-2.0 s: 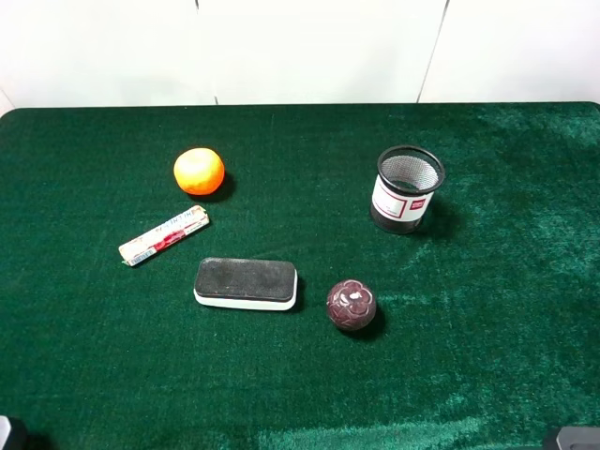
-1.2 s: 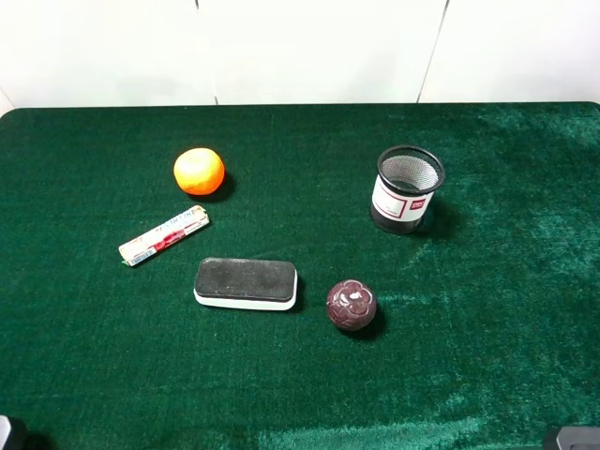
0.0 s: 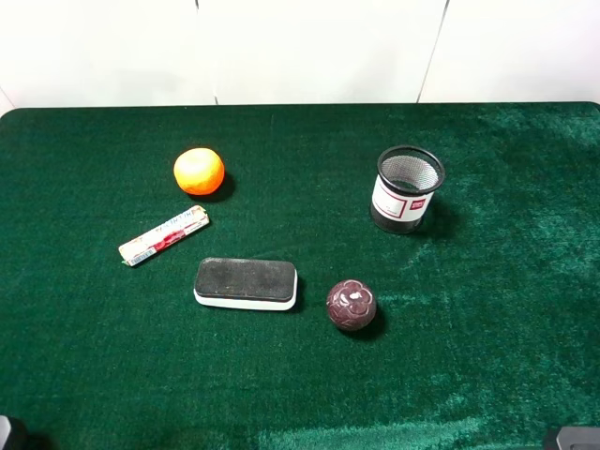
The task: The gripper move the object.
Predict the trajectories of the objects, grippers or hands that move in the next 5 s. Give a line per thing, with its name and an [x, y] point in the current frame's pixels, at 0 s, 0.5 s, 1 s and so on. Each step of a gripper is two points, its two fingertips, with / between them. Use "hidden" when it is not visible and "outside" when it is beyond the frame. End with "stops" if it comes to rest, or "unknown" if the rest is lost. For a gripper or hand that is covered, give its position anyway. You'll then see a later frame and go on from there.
white and red candy pack: [164, 235] [164, 235] [164, 235] [164, 235] [164, 235] [164, 235] [164, 235] [164, 235] [161, 234] [183, 201] [207, 164]
black robot gripper: outside outside [81, 223]/[78, 220] [134, 236]/[131, 233] [164, 244]/[159, 238] [176, 243]/[163, 227] [185, 247]/[163, 219] [181, 242]/[166, 221] [176, 236]/[166, 220] [201, 202]/[191, 186] [228, 166]/[218, 150]

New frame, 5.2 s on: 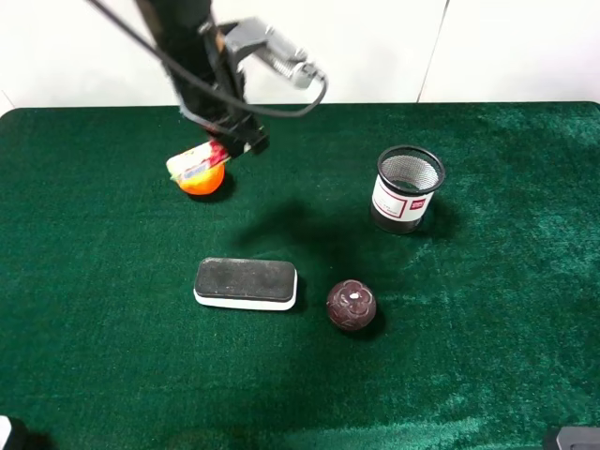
white and red candy pack: [215, 153] [303, 128] [337, 146] [358, 157] [360, 164] [362, 172] stops
black mesh pen holder: [406, 189] [406, 189] [406, 189] [406, 189] [405, 200] [404, 214] [406, 216] [408, 219] stops
black robot gripper: [237, 155]/[227, 138] [322, 130]/[312, 114] [352, 149]/[343, 133] [371, 160]/[362, 145] [376, 167]/[361, 144] [382, 174]/[359, 141] [376, 152]/[360, 130] [370, 130]/[360, 118] [342, 111]/[337, 108] [243, 106]/[238, 103] [191, 103]/[187, 100]

